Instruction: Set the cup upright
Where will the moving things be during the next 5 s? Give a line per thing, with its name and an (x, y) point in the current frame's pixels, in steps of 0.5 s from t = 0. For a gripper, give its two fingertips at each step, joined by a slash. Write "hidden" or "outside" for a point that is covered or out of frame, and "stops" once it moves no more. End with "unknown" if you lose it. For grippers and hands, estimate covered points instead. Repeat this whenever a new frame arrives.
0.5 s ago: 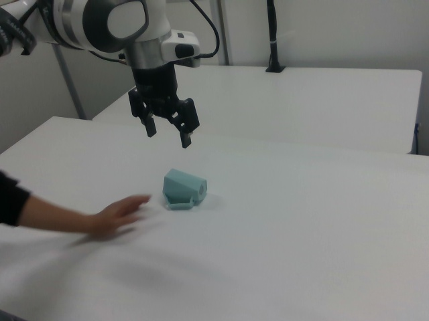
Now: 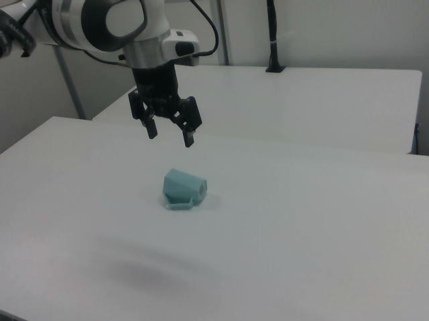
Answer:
teal mug: (184, 188) (184, 188) (184, 188) (184, 188) (184, 188) (184, 188) (184, 188) (184, 188) (185, 187) (186, 187) (187, 173)
gripper: (188, 144)/(155, 136) (169, 133)/(138, 129) (155, 124)/(129, 126) (140, 135)/(126, 149) (141, 147)/(127, 162) (153, 160)/(145, 177) (171, 162)/(164, 181) (181, 172)/(176, 188) (185, 175)/(180, 187) (187, 175)/(186, 178) (188, 174)/(187, 176)

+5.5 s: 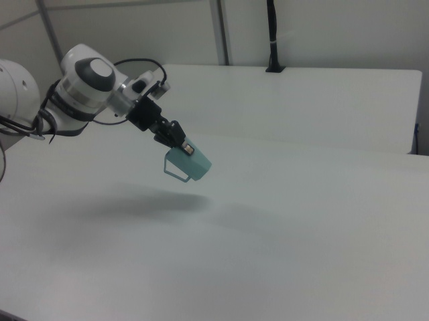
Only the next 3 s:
teal mug: (188, 160) (182, 182) (175, 204) (171, 218) stops
gripper: (190, 152)/(190, 153) (174, 174)/(173, 174) (184, 208)/(183, 207) (180, 221)/(179, 220) (181, 225)/(180, 225) (182, 224)/(175, 217) (183, 187)/(163, 168)

